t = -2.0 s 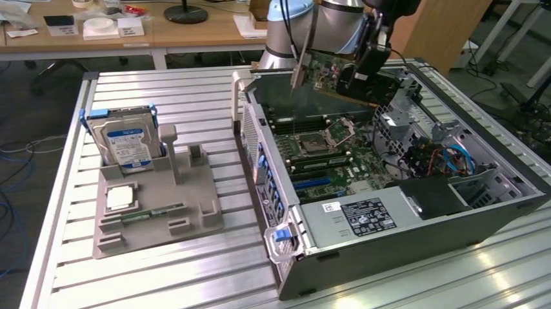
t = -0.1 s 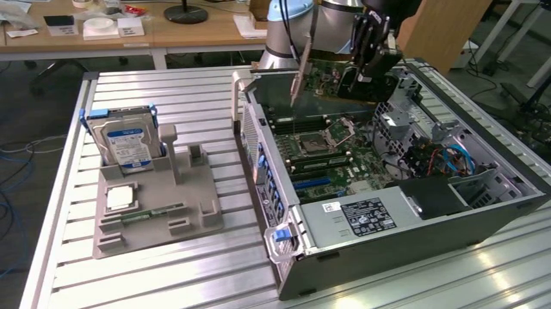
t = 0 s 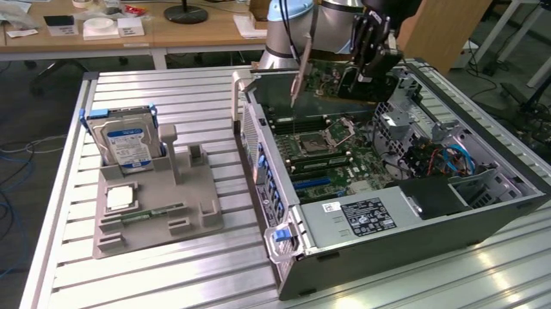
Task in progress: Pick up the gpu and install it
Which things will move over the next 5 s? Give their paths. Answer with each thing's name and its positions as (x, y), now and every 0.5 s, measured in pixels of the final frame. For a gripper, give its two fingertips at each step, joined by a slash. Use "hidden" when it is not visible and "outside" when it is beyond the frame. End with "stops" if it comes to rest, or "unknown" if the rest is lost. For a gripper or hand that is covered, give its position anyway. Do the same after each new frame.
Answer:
green graphics card with metal bracket: (347, 81) (350, 81) (351, 83) (352, 84) (353, 85) (353, 86) (352, 88) (351, 90) (351, 93) stops

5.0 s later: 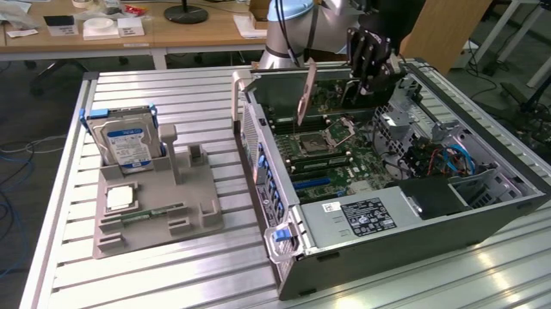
green graphics card with metal bracket: (350, 95) (349, 97) (348, 98) (347, 100) (347, 102) (346, 103) (345, 106) (344, 107) (343, 109) stops
gripper: (352, 97)/(357, 103) (352, 98)/(356, 105) (351, 99)/(356, 106) (351, 101)/(355, 107) (350, 102)/(355, 109) (349, 104)/(354, 111) (349, 106)/(353, 113) (348, 108)/(352, 115) (347, 110)/(352, 117) stops

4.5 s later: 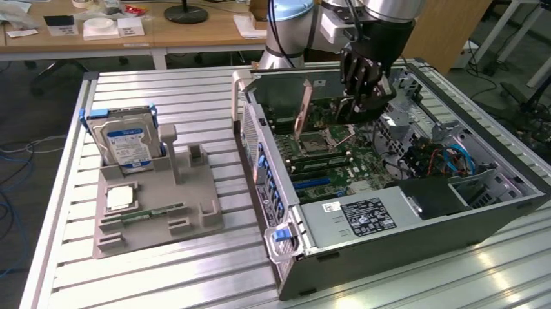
green graphics card with metal bracket: (343, 112) (342, 112) (342, 113) (342, 114) (341, 115) (341, 117) (340, 119) (340, 121) stops
gripper: (346, 112)/(351, 119) (346, 114)/(351, 120) (346, 114)/(350, 121) (346, 115)/(350, 122) (345, 116)/(350, 122) (345, 117)/(349, 124) (344, 120)/(348, 127) stops

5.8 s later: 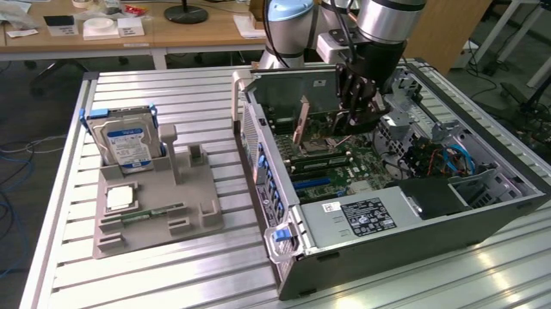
green graphics card with metal bracket: (339, 124) (338, 126) (337, 127) (337, 128) (337, 128) (337, 128) (336, 129) (336, 130) (335, 131) (334, 132) (331, 134)
gripper: (342, 125)/(347, 131) (342, 126)/(346, 133) (341, 127)/(345, 134) (341, 128)/(345, 134) (341, 128)/(345, 134) (340, 128)/(344, 135) (341, 129)/(345, 136) (340, 130)/(344, 137) (339, 131)/(343, 138) stops

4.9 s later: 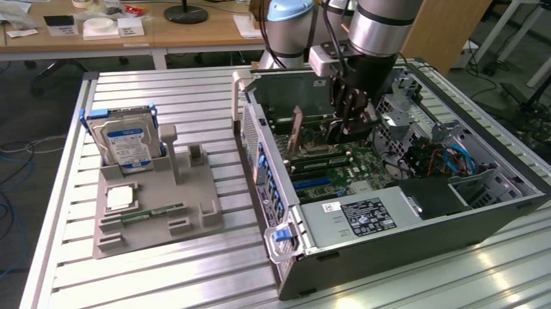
green graphics card with metal bracket: (332, 133) (331, 136) (330, 138) (329, 141) (328, 143) (327, 145) (326, 146) (328, 146) (327, 148) (326, 150) (325, 153)
gripper: (336, 133)/(340, 140) (335, 135)/(339, 142) (335, 137)/(339, 144) (333, 140)/(338, 147) (332, 143)/(336, 150) (331, 146)/(335, 153) (331, 146)/(335, 153) (332, 147)/(336, 154) (331, 149)/(335, 156) (330, 151)/(334, 158) (330, 153)/(334, 160)

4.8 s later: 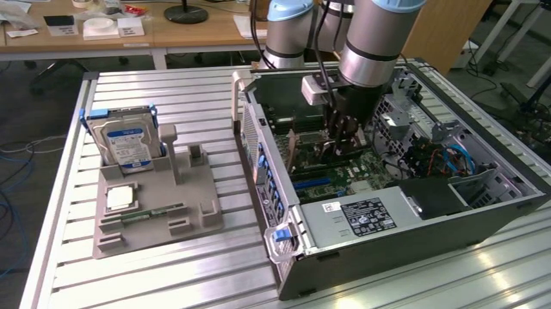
green graphics card with metal bracket: (325, 152) (325, 153) (325, 155) (325, 156) (325, 158) (324, 160) (323, 162) (321, 164) stops
gripper: (330, 153)/(334, 160) (330, 154)/(333, 161) (330, 155)/(334, 163) (331, 157)/(334, 164) (329, 158)/(333, 165) (329, 160)/(332, 167) stops

